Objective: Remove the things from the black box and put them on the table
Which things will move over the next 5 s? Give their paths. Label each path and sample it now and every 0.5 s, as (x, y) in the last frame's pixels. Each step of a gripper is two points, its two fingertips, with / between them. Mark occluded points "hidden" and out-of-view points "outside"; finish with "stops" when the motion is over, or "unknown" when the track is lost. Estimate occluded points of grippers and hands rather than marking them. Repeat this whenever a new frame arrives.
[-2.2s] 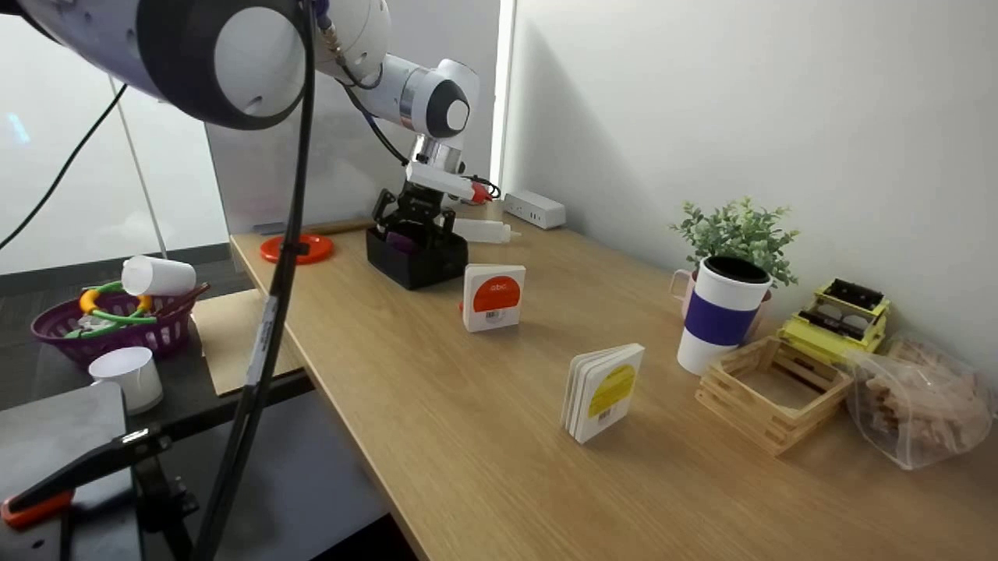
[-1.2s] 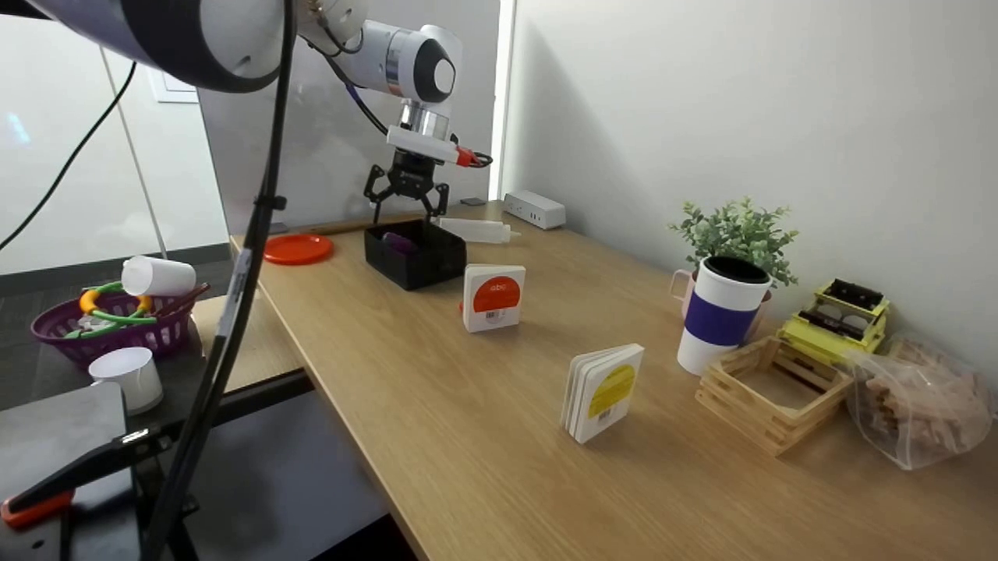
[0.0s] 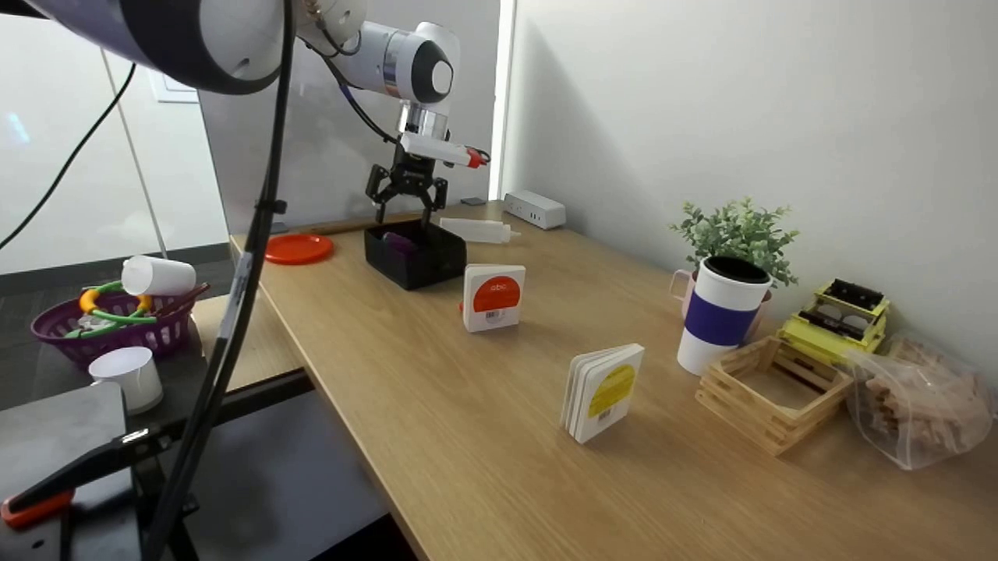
gripper: (423, 227)/(382, 223) (416, 233)/(378, 230) (411, 240)/(373, 237) (411, 241)/(373, 237) (413, 241)/(374, 237) (415, 239)/(376, 235) (416, 239)/(377, 235) (443, 236)/(405, 240) (447, 233)/(410, 239) (446, 228)/(410, 235) (446, 221)/(410, 227)

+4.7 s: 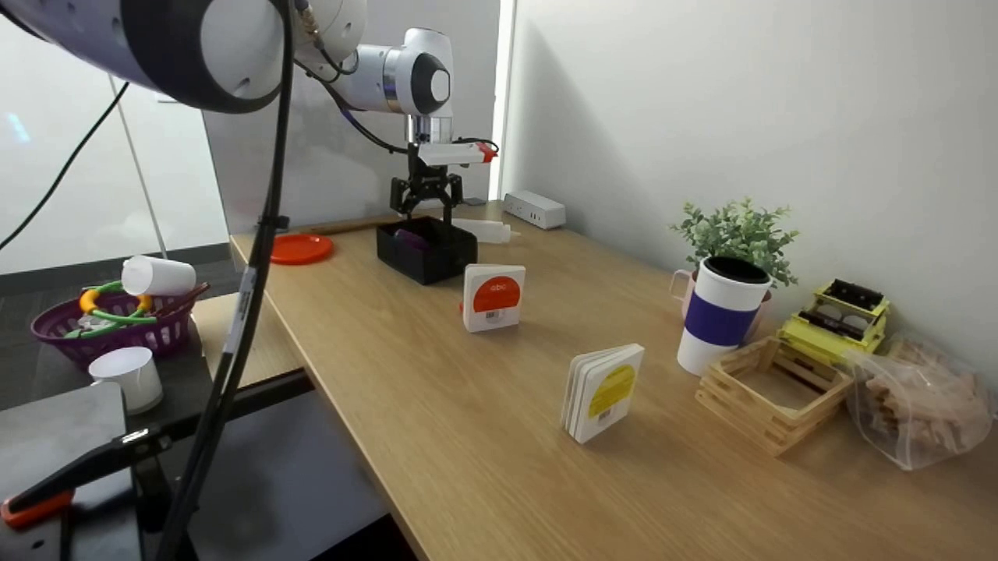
gripper: (446, 223)/(410, 230) (446, 221)/(410, 226) (445, 222)/(409, 227) (445, 222)/(409, 226) (443, 219)/(408, 224) (442, 221)/(406, 225) (435, 226)/(399, 229) (433, 234)/(396, 236) (433, 238)/(396, 240) (433, 242)/(397, 243) (425, 236)/(392, 239)

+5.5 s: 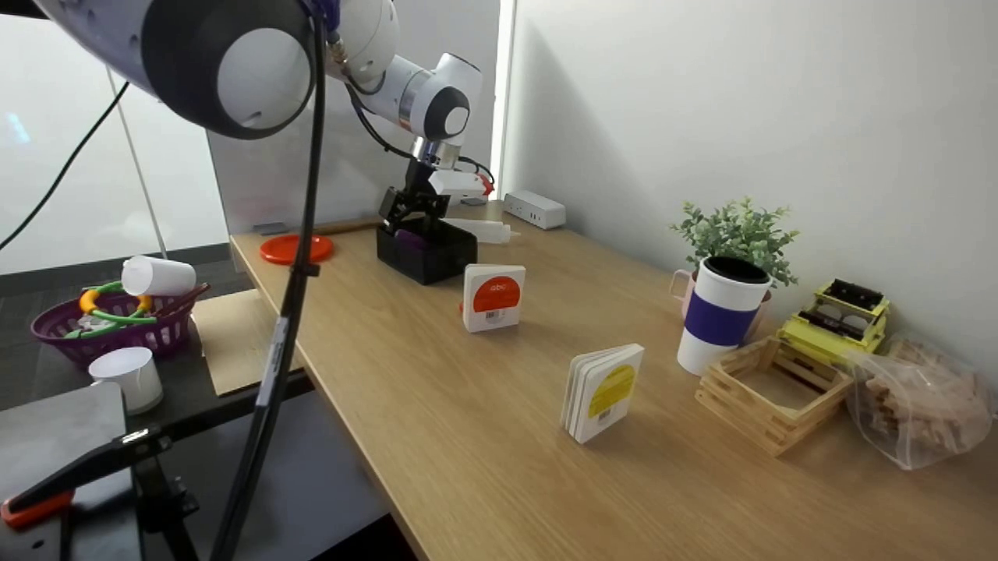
purple toy: (412, 243) (412, 243) (408, 246) (412, 242) (417, 238) (427, 232) (455, 221) (483, 211) (495, 227) (503, 250) (512, 273)
gripper: (422, 233)/(391, 237) (422, 234)/(390, 238) (413, 245)/(385, 246) (405, 250)/(387, 251) (409, 247)/(391, 248) (429, 228)/(410, 230) (457, 214)/(436, 217) (493, 207)/(470, 211) (521, 241)/(497, 243) (540, 279)/(511, 279) (519, 249)/(476, 250)

